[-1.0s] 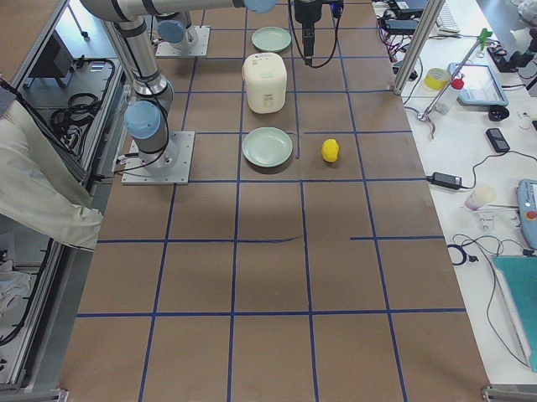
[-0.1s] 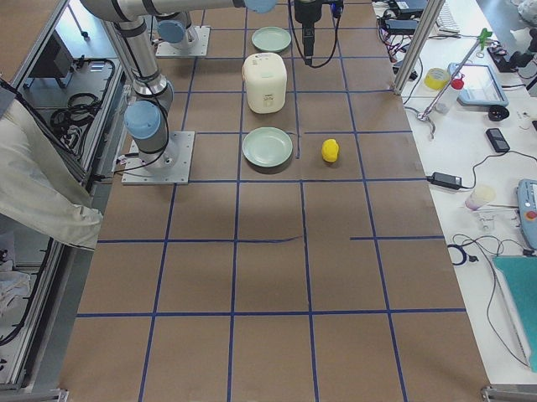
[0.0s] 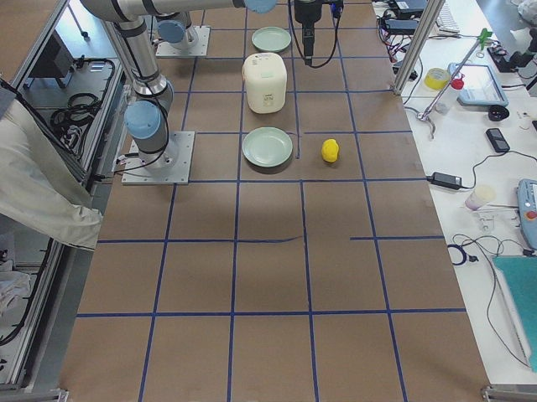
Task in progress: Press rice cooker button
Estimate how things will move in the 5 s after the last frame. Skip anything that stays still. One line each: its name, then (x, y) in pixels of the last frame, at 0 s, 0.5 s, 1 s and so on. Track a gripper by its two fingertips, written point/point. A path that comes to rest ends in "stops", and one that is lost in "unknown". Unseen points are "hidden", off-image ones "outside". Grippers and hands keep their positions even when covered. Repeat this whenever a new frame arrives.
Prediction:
cream rice cooker lid: (264, 68) (264, 68) (264, 68) (264, 68) (264, 68) (264, 68) (264, 68) (264, 64) (263, 51) (261, 39) (261, 37)
black robot gripper: (308, 64)/(310, 64) (304, 64)/(305, 64) (295, 66)/(296, 66) (282, 68)/(284, 68) (270, 71)/(271, 71) (267, 73)/(268, 73) (265, 74)/(267, 74) (269, 74)/(271, 74) (284, 71)/(286, 71) (299, 68)/(300, 68) (305, 67)/(307, 67)

